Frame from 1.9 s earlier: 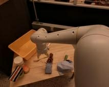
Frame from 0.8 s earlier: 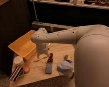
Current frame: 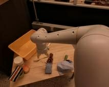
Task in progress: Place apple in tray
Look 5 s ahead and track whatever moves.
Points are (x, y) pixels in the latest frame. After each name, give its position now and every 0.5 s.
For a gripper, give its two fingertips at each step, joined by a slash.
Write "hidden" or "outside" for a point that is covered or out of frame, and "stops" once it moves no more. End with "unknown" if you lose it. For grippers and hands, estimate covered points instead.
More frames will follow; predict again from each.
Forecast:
robot's right gripper: (38, 57)/(49, 56) (38, 51)/(49, 53) (38, 50)/(49, 54) (37, 52)/(47, 55) (34, 57)/(45, 59) (31, 63)/(43, 63) (31, 63)/(43, 63) (31, 65)/(42, 60) (31, 66)/(40, 59) (33, 66)/(38, 57) (35, 64)/(37, 53)

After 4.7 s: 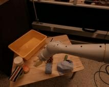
red apple: (26, 69) (26, 69) (26, 69) (26, 69) (26, 69) (26, 69) (26, 69) (30, 65) (36, 53) (34, 46) (32, 41)
robot's right gripper: (34, 65)/(37, 55) (34, 65)/(36, 54) (32, 69)/(32, 58) (28, 70)/(28, 60) (26, 71)/(26, 61) (25, 72)/(24, 63) (24, 71)/(24, 66) (31, 65)/(31, 64) (36, 52)/(36, 52) (33, 41)/(34, 40) (31, 40)/(32, 39)

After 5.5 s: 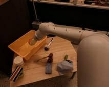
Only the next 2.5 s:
red apple: (32, 42) (31, 42) (27, 41) (28, 40) (33, 39) (37, 38)
robot's right gripper: (31, 40)/(32, 39) (31, 40)/(32, 39) (25, 40)/(26, 39) (26, 42)/(29, 36) (32, 44)/(36, 36) (27, 43)/(31, 35)

